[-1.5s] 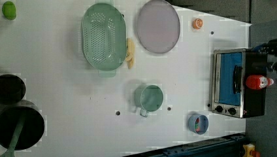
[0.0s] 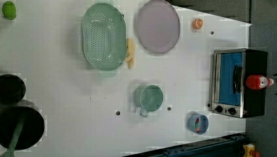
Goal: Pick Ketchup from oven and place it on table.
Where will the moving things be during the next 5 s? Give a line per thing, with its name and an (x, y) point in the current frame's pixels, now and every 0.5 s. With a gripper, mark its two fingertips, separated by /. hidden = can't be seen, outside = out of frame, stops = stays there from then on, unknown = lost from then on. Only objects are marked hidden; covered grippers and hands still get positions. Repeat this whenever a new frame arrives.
red ketchup bottle: (258, 82) (258, 82) (258, 83) (260, 85) (267, 83) hidden (264, 53) (208, 66) (199, 75) (190, 75) (181, 74)
black robot gripper: outside (266, 73)/(266, 92) (262, 75)/(263, 94) (259, 78)/(259, 95) (264, 75)/(265, 92) outside (248, 52)/(262, 65) (195, 70)/(208, 78) (187, 78)/(199, 85) (181, 74)/(191, 86) (176, 78)/(186, 91)

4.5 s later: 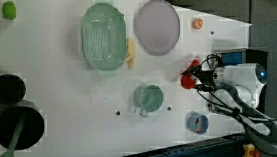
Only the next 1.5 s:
red ketchup bottle: (190, 75) (181, 74) stops
black robot gripper: (181, 74)/(192, 86) (174, 79)/(184, 92) (212, 61)/(222, 78) outside

